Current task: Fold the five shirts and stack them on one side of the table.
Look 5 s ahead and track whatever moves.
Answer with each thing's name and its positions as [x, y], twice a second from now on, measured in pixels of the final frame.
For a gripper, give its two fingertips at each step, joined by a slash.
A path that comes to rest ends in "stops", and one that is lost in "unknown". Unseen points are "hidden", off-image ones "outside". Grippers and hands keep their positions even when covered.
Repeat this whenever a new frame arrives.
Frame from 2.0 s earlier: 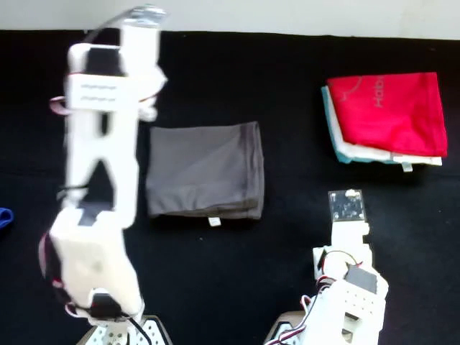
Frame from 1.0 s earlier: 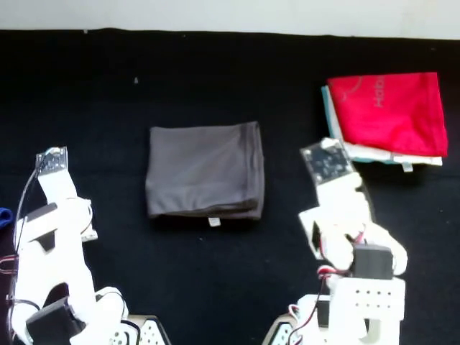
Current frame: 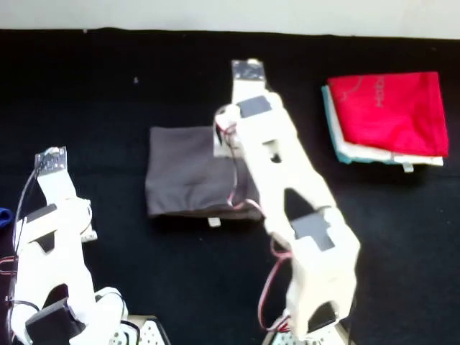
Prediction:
gray folded shirt: [206, 171] [205, 172] [257, 146] [306, 135] [339, 130] [355, 103] [374, 101] [390, 118] [394, 123] stops
right gripper: [227, 148]/[254, 146] [229, 153]/[241, 152] [287, 117]/[297, 116] [337, 105]/[346, 104] [365, 101]/[373, 100] [375, 62]/[384, 60] [397, 61]/[406, 59] [418, 91]/[431, 89] [407, 100]/[427, 97] [385, 96]/[410, 93] [374, 100]/[398, 99]

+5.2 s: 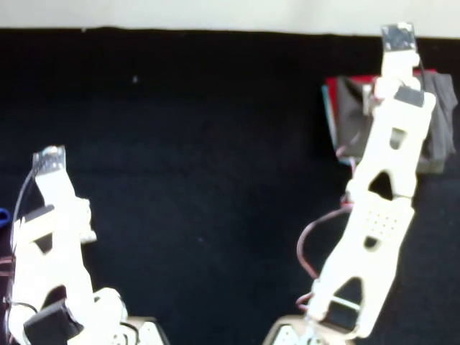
right gripper: [371, 103]/[395, 102] [390, 88]/[413, 88] [415, 107]/[435, 108] [434, 101]/[451, 103] [444, 80]/[458, 83] [413, 117]/[426, 120] [372, 169]/[385, 170] [332, 221]/[343, 221] [323, 233]/[334, 233] [323, 235]/[334, 235] [323, 237]/[333, 237]

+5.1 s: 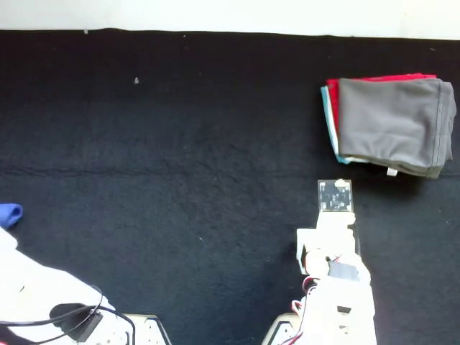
blue printed T-shirt: [6, 216] [38, 178] [183, 140] [183, 190] [166, 204] [157, 203] [157, 203] [157, 203] [156, 202] [143, 207] [131, 211]
left gripper: outside [65, 124]/[56, 125] [123, 103]/[114, 100] [126, 186]/[119, 184] [99, 213]/[82, 213] [72, 220]/[45, 220] [75, 228]/[47, 226] [77, 225]/[59, 223] [57, 200]/[47, 200] outside outside
right gripper: [323, 237]/[333, 237] [323, 237]/[333, 237] [323, 237]/[333, 237] [323, 237]/[333, 237] [323, 237]/[333, 237] [323, 237]/[333, 237] [323, 237]/[333, 237] [323, 237]/[333, 237] [322, 234]/[334, 234] [267, 210]/[285, 202] [206, 187]/[228, 172]

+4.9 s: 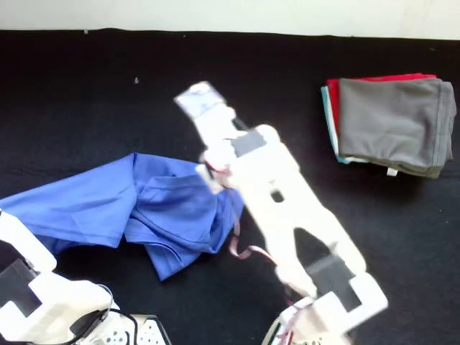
blue printed T-shirt: [132, 211] [130, 211] [142, 204] [183, 165] [198, 121] [213, 122] [235, 150] [231, 162] [231, 158] [233, 158] [234, 158]
left gripper: outside outside [6, 199]/[0, 202] [14, 156]/[7, 157] [4, 97]/[0, 99] [14, 109]/[9, 111] [59, 158]/[46, 158] [103, 161]/[71, 155] [221, 195]/[199, 173] [253, 205]/[233, 186] [256, 196]/[241, 181]
right gripper: [213, 186]/[236, 170] [180, 191]/[196, 177] [207, 148]/[218, 141] [302, 81]/[311, 78] [384, 40]/[394, 39] [411, 42]/[421, 43] [388, 63]/[398, 63] [360, 89]/[370, 87] [364, 72]/[374, 71] [377, 77]/[387, 77] [382, 81]/[392, 81]

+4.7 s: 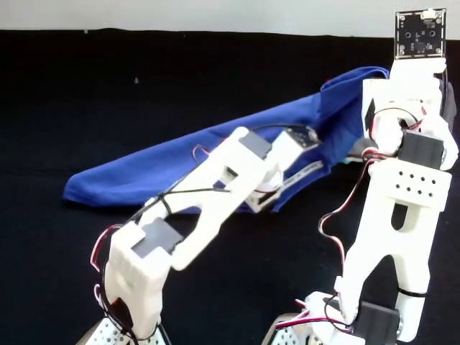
blue printed T-shirt: [234, 158] [235, 158] [235, 158] [225, 162] [201, 173] [189, 188] [185, 205] [173, 212] [178, 201] [184, 183] [186, 182]
left gripper: [265, 209]/[247, 191] [251, 188]/[237, 175] [236, 166]/[227, 159] [195, 149]/[188, 145] [115, 139]/[107, 137] [60, 152]/[52, 151] [37, 184]/[29, 184] [21, 194]/[14, 194] [31, 199]/[24, 199] [44, 199]/[37, 199] [49, 196]/[42, 195]
right gripper: [382, 79]/[392, 79] [381, 82]/[391, 82] [380, 84]/[390, 84] [359, 100]/[373, 98] [311, 136]/[335, 130] [259, 196]/[285, 184] [233, 245]/[254, 227] [249, 225]/[266, 213] [264, 191]/[273, 186] [277, 150]/[292, 145] [263, 171]/[286, 163]

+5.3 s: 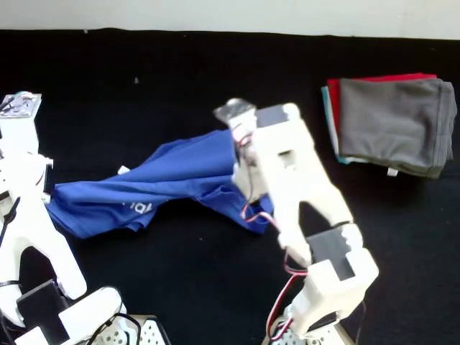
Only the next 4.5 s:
blue printed T-shirt: [187, 182] [187, 182] [187, 182] [194, 161] [201, 140] [207, 120] [223, 117] [232, 132] [234, 216] [203, 161]
left gripper: [49, 193]/[42, 192] [49, 193]/[42, 192] [49, 193]/[42, 192] [48, 159]/[41, 158] [48, 125]/[40, 124] [39, 92]/[30, 90] [11, 71]/[4, 70] [5, 88]/[0, 87] [3, 158]/[0, 158] [41, 83]/[32, 81]
right gripper: [244, 195]/[267, 185] [234, 218]/[257, 207] [241, 219]/[250, 214] [284, 158]/[294, 154] [327, 97]/[338, 94] [372, 37]/[384, 35] [430, 14]/[444, 15] [452, 74]/[459, 76] [456, 196]/[459, 199] [350, 16]/[362, 14]

